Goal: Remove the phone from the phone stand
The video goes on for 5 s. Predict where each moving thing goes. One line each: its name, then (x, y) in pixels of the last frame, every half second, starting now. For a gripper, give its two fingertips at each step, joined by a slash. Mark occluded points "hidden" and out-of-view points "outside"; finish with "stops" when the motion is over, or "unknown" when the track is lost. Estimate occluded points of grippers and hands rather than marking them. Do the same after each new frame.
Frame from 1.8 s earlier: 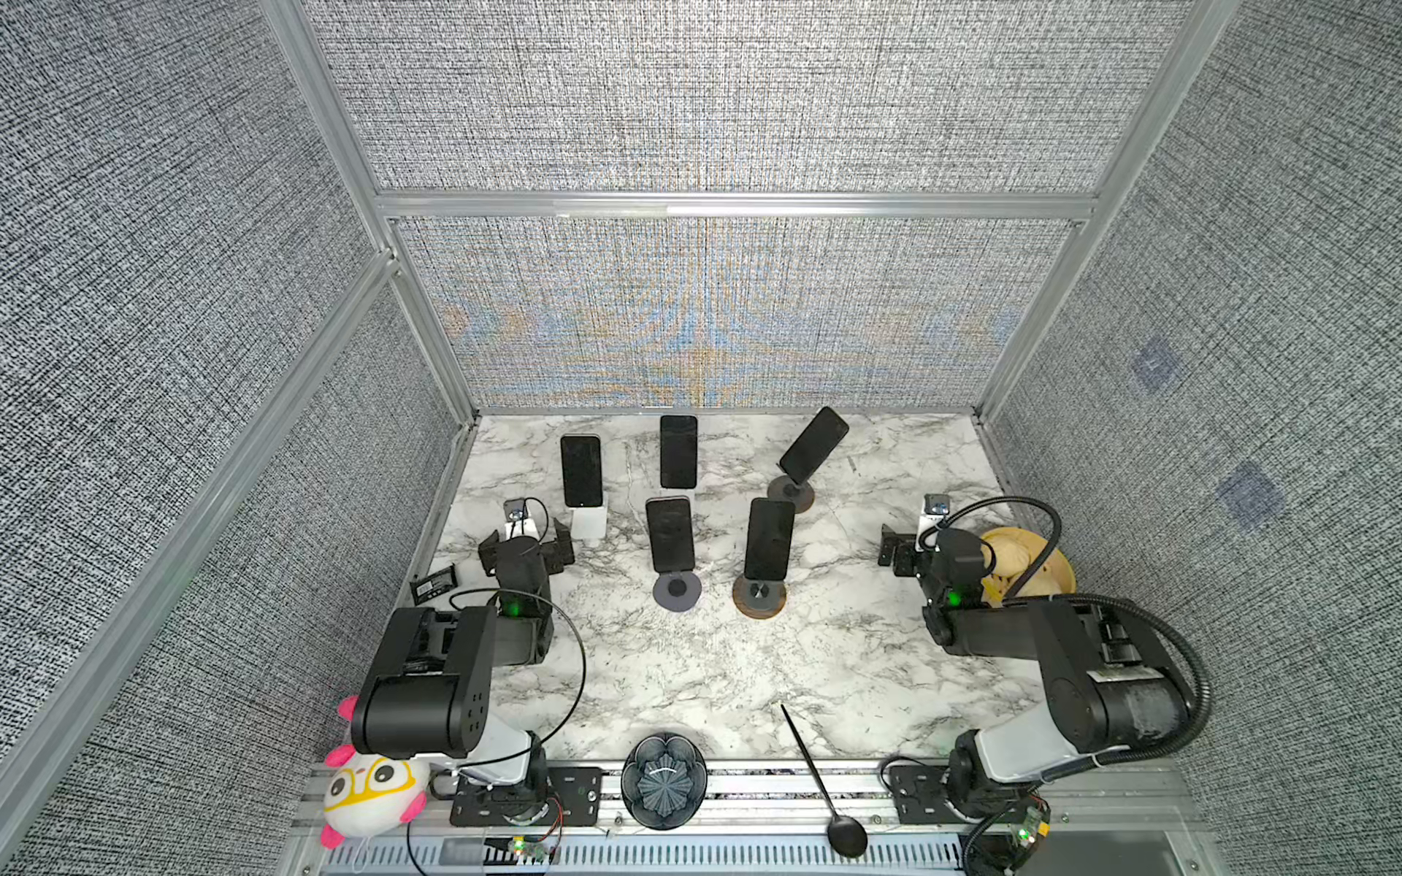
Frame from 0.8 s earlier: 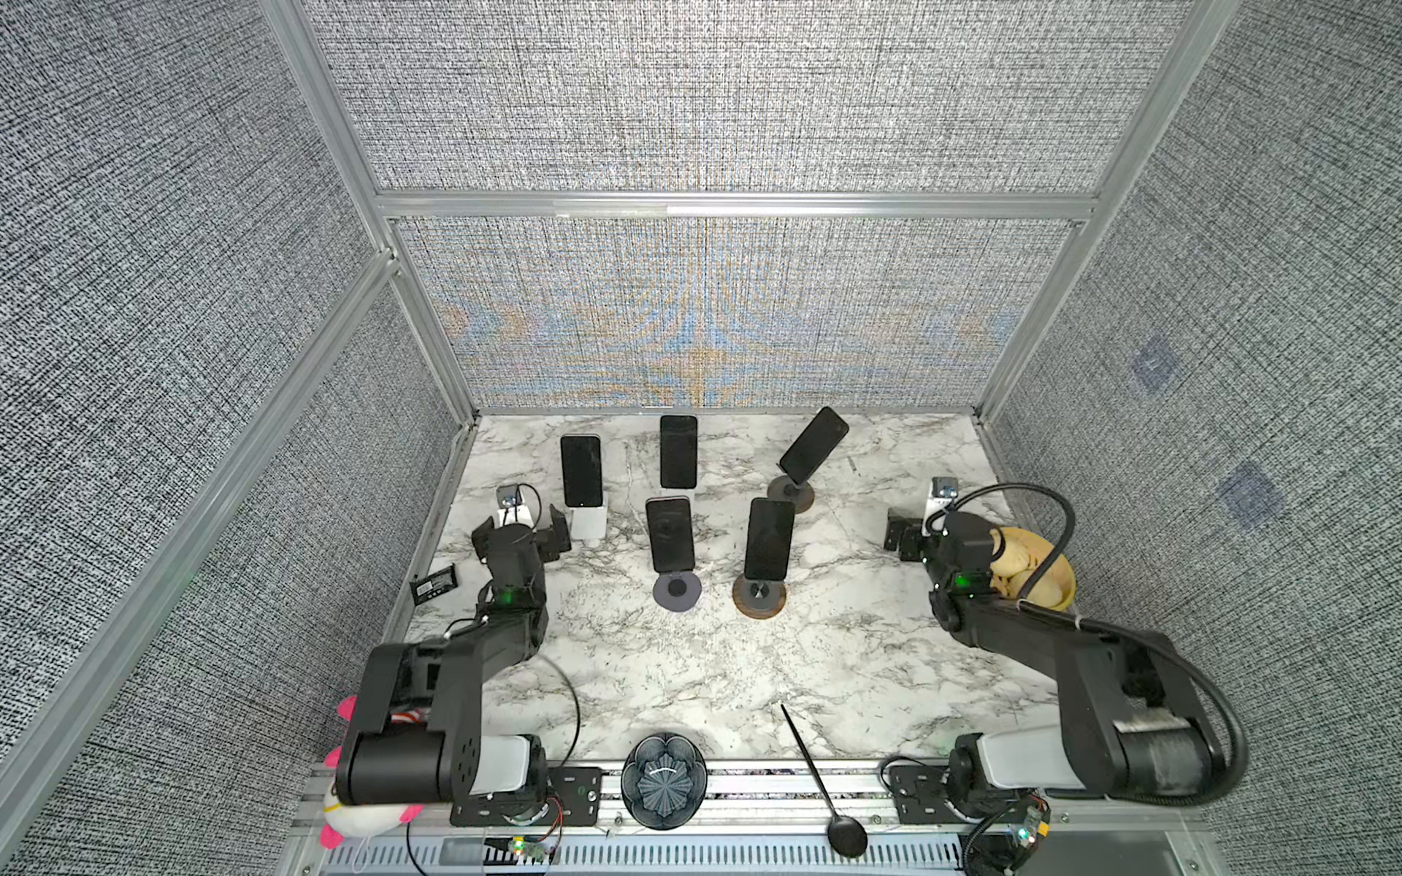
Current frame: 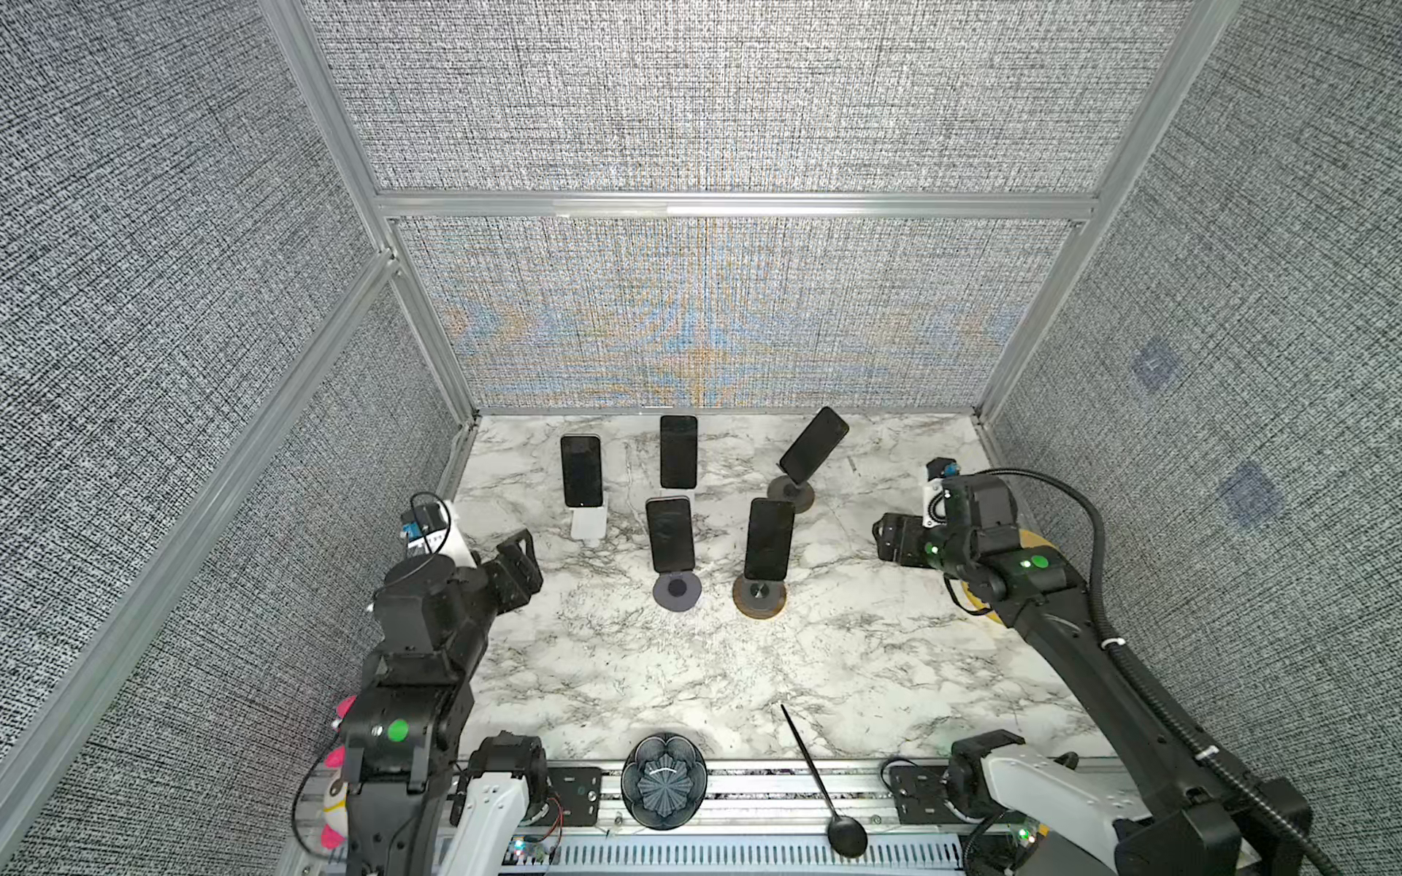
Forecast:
robot's left gripper: (482, 554)/(529, 535) (580, 620)/(595, 603) (665, 602)/(683, 591) (723, 623)/(738, 613) (749, 597)/(754, 592) stops
robot's right gripper: (874, 529)/(923, 534) (834, 567)/(876, 571) (817, 573)/(861, 575) (819, 572)/(856, 575) (821, 573)/(860, 576) (807, 579)/(844, 579) (764, 570)/(824, 566) (749, 554)/(808, 551) (746, 546)/(803, 545) stops

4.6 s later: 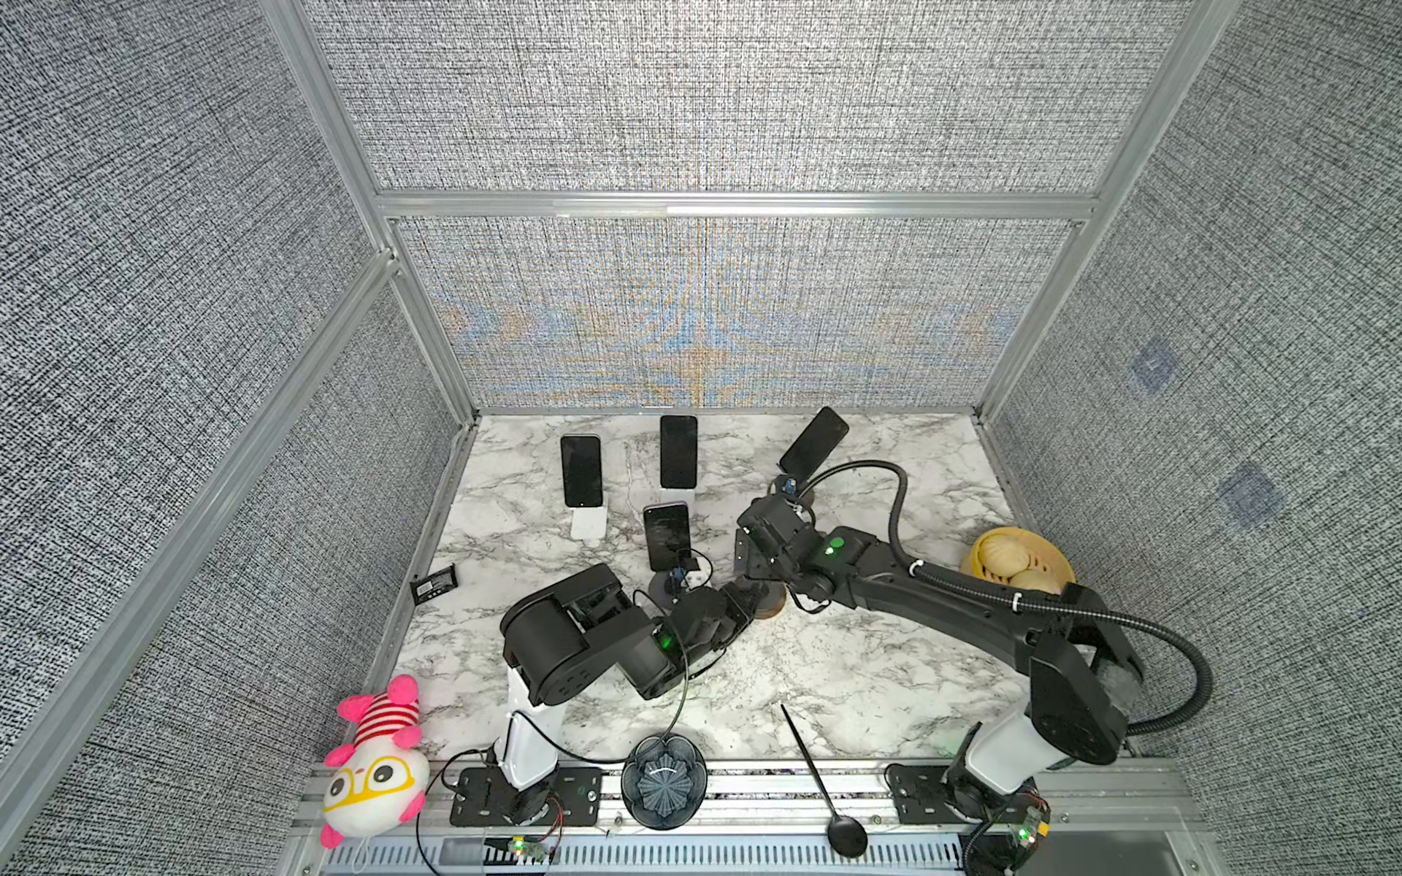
black phone: (767, 539) (767, 539) (768, 540) (773, 549) (779, 562) (796, 583) (817, 605) (830, 620) stops
robot's left gripper: (757, 597)/(758, 596) (757, 596)/(758, 595) (757, 596)/(758, 595) (757, 596)/(758, 595) (757, 597)/(758, 596) (757, 597)/(758, 595) (756, 595)/(758, 592) (751, 592)/(759, 584) (746, 582)/(756, 575) (731, 570)/(741, 564) (711, 569)/(722, 563)
robot's right gripper: (743, 543)/(797, 545) (746, 545)/(793, 546) (750, 544)/(790, 546) (755, 539)/(794, 540) (815, 547)/(855, 545) (830, 598)/(875, 595) (830, 607)/(885, 623) (826, 609)/(881, 632) (821, 599)/(868, 632) (822, 602)/(866, 639) (828, 611)/(867, 636)

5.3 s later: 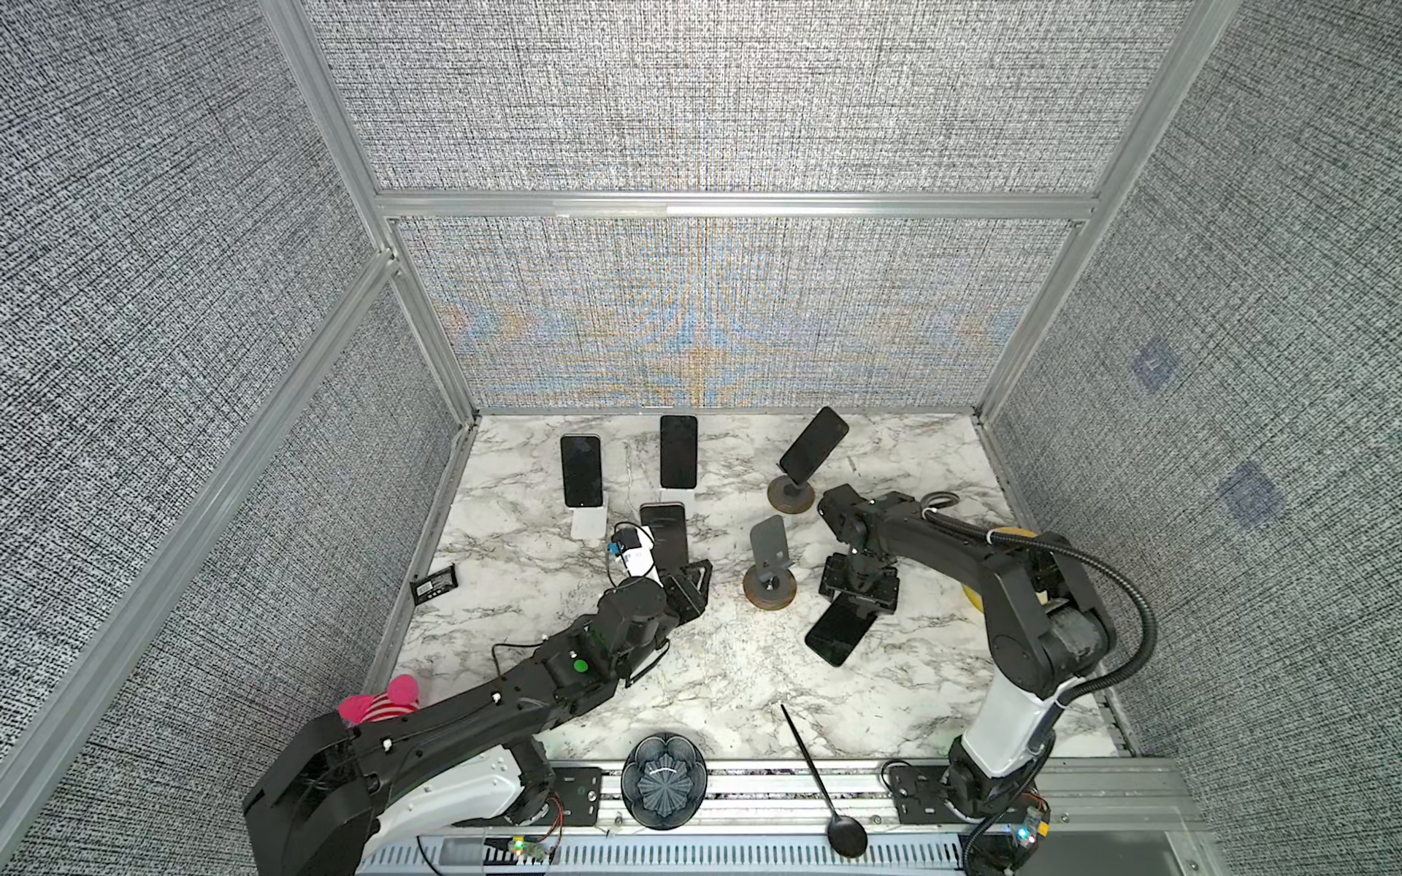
black phone: (841, 626) (841, 626) (843, 629) (843, 631) (848, 617) (851, 592) (848, 573) (848, 572) (848, 572) hidden hidden
robot's left gripper: (698, 570)/(709, 564) (678, 565)/(689, 560) (679, 560)/(693, 555) (674, 562)/(688, 558) (664, 562)/(678, 558) (658, 562)/(672, 558) (629, 566)/(654, 556) (627, 610)/(635, 601) (659, 603)/(659, 602) (671, 594)/(671, 593) (668, 591)/(669, 590)
robot's right gripper: (834, 599)/(876, 611) (837, 602)/(891, 618) (826, 615)/(875, 645) (829, 620)/(871, 642) (829, 616)/(866, 622) (836, 591)/(871, 590) (829, 563)/(880, 562) (843, 557)/(900, 560) (717, 567)/(767, 558) (650, 570)/(704, 559) (643, 558)/(696, 551)

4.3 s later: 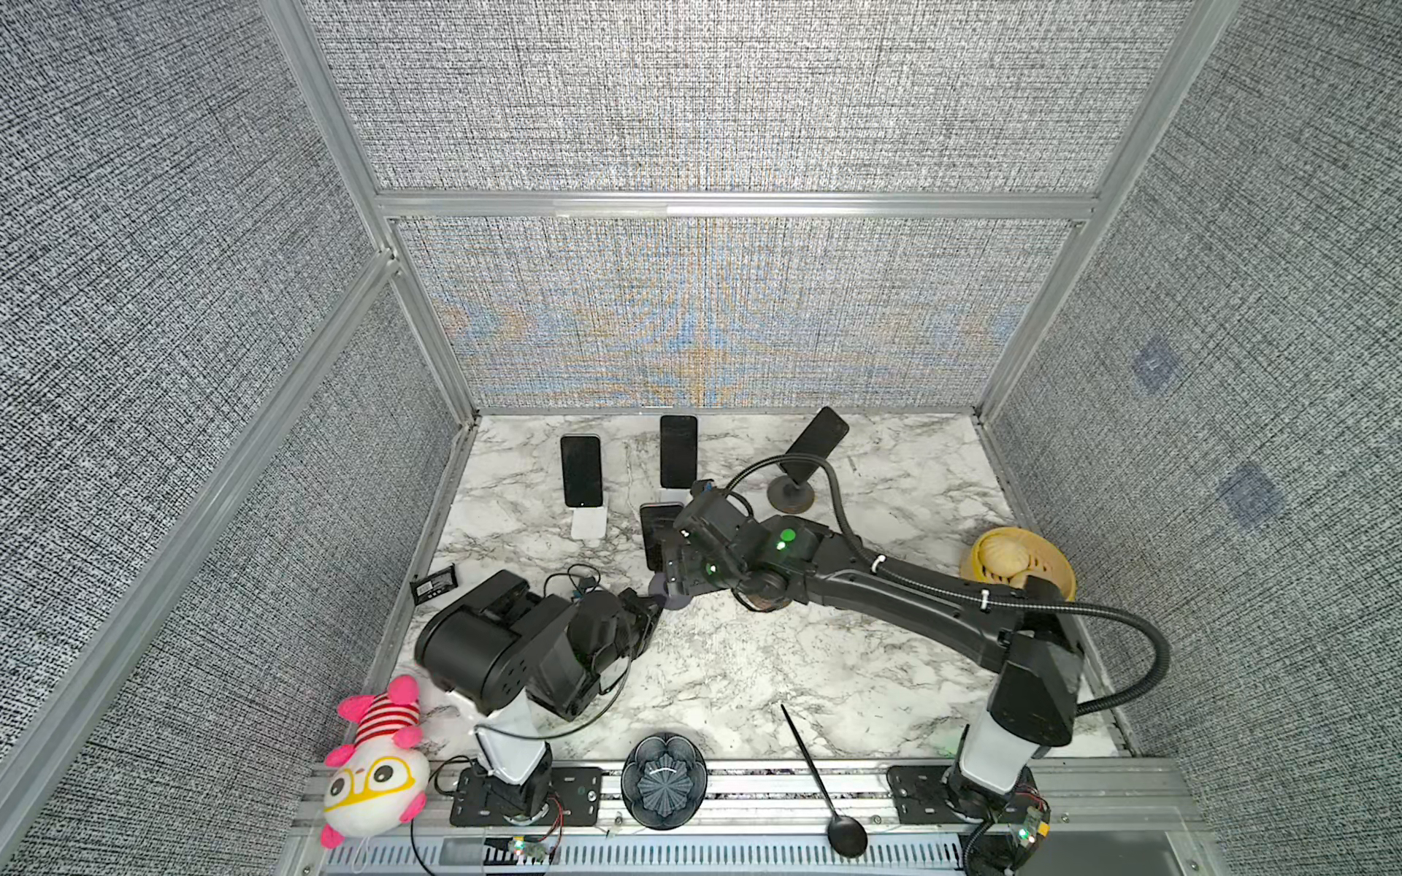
robot's right gripper: (666, 569)/(719, 559) (647, 565)/(700, 557) (644, 550)/(696, 544) (642, 547)/(693, 542) (643, 544)/(693, 539) (644, 544)/(691, 539) (647, 541)/(692, 536) (648, 540)/(692, 535) (651, 538)/(689, 534) (651, 538)/(693, 533) (659, 545)/(705, 540)

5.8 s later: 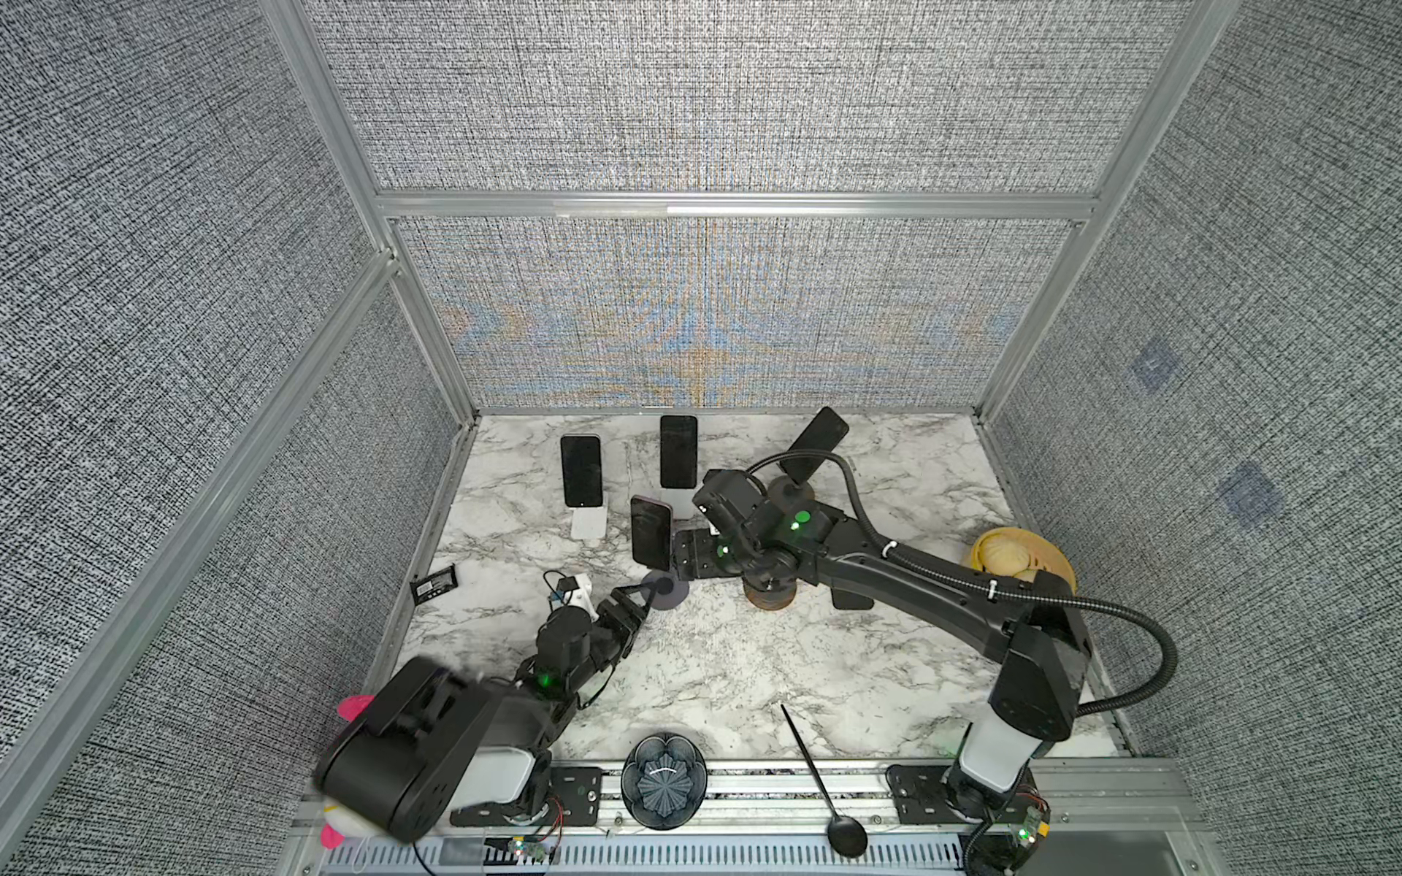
black phone: (651, 532) (651, 532) (651, 532) (652, 533) (654, 536) (657, 537) (659, 537) (660, 533) (662, 526) (688, 534) (688, 538)
robot's left gripper: (642, 613)/(655, 587) (583, 589)/(633, 576) (609, 532)/(663, 547) (620, 510)/(673, 526) (631, 505)/(683, 519) (638, 505)/(685, 518) (644, 506)/(681, 516) (641, 498)/(679, 508) (640, 491)/(680, 492) (668, 503)/(705, 494) (671, 503)/(707, 494)
robot's right gripper: (674, 558)/(720, 555) (695, 547)/(740, 546) (722, 550)/(765, 552) (724, 552)/(767, 555) (723, 551)/(765, 555) (724, 551)/(766, 554) (725, 552)/(767, 556) (726, 552)/(768, 555) (741, 549)/(780, 548) (726, 558)/(750, 550) (697, 540)/(702, 538)

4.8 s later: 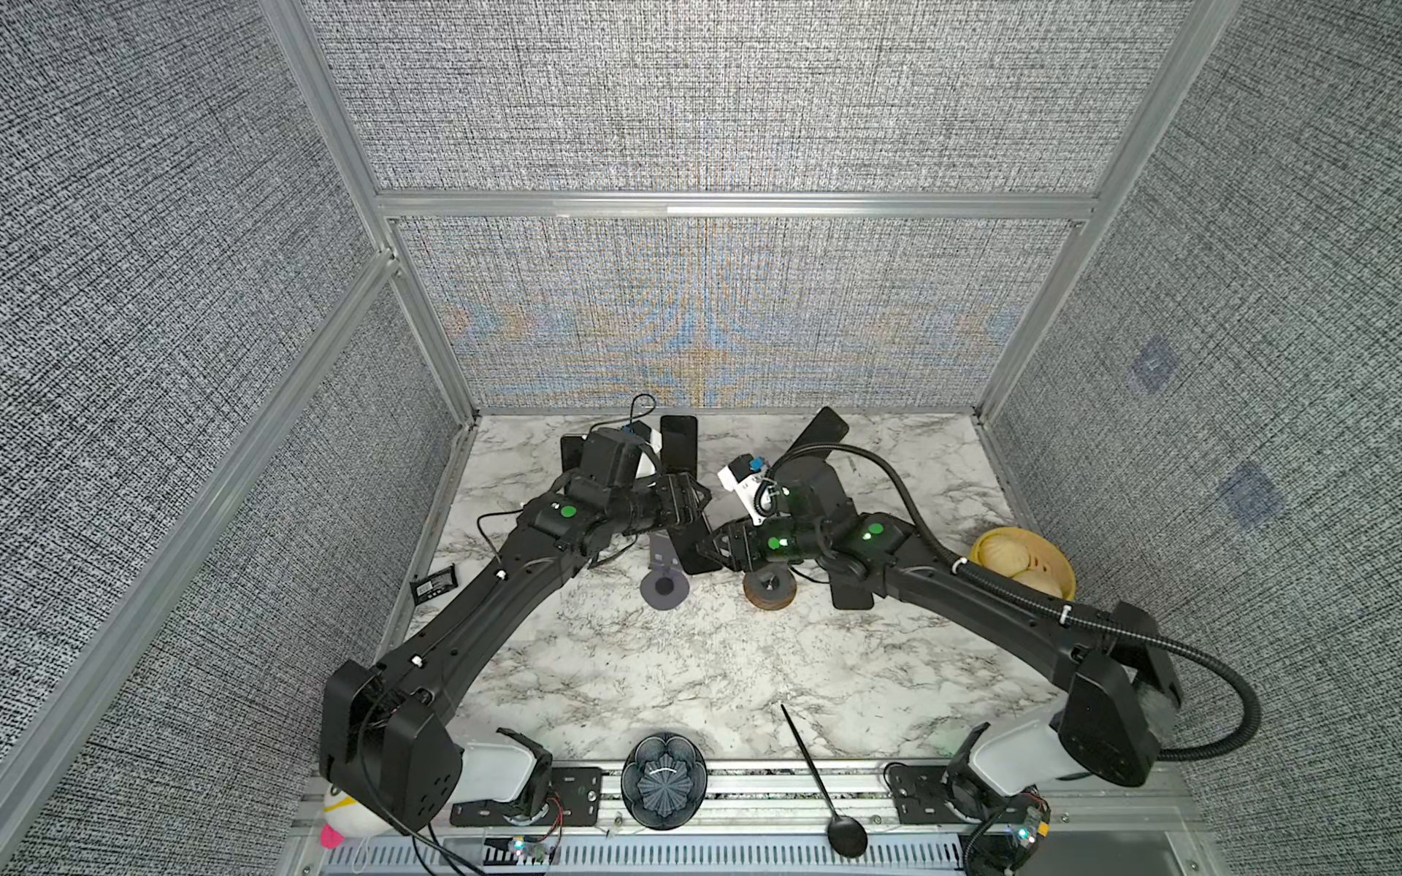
black phone: (692, 537) (688, 536) (719, 518) (866, 529) (897, 552) (896, 559) (889, 560) stops
robot's right gripper: (699, 545)/(713, 539) (693, 542)/(694, 542) (727, 534)/(728, 534) (877, 543)/(879, 543) (905, 565)/(907, 565) (907, 569)/(908, 569) (899, 572)/(901, 572) (890, 574)/(891, 575) (893, 575)/(908, 581) (892, 569)/(911, 575) (904, 546)/(928, 551)

